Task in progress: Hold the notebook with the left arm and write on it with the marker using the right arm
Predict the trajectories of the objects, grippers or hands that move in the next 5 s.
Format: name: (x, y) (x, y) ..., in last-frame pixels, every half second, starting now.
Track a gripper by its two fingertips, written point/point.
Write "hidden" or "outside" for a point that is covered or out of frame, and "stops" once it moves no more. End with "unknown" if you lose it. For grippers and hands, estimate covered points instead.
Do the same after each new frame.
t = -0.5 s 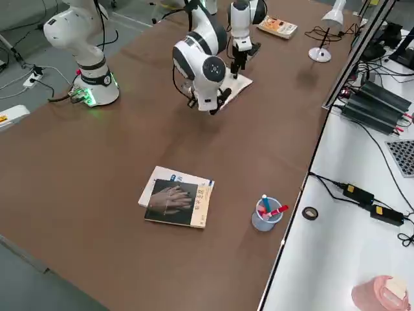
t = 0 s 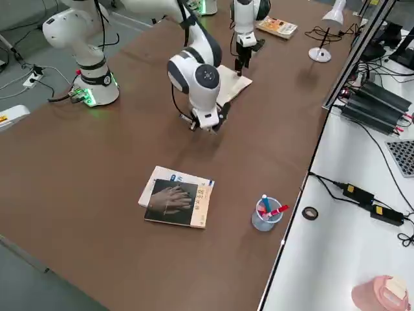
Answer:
white marker: (197, 124) (195, 131) (194, 138) (194, 142) stops
left gripper: (192, 130)/(196, 125) (191, 138)/(195, 132) (189, 145)/(193, 140) (189, 149)/(193, 143) (190, 149)/(194, 143) (200, 140)/(205, 132) (212, 129)/(219, 119) (218, 118)/(225, 106) (219, 107)/(227, 94) (220, 96)/(229, 82) (218, 84)/(230, 69)
right gripper: (237, 75)/(240, 76) (251, 62)/(256, 60) (264, 49)/(271, 43) outside outside outside outside outside outside outside outside

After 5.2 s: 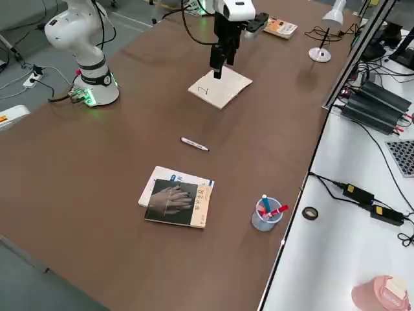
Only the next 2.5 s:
left gripper: (217, 78)/(230, 64) (217, 76)/(230, 62) (216, 73)/(230, 59) stops

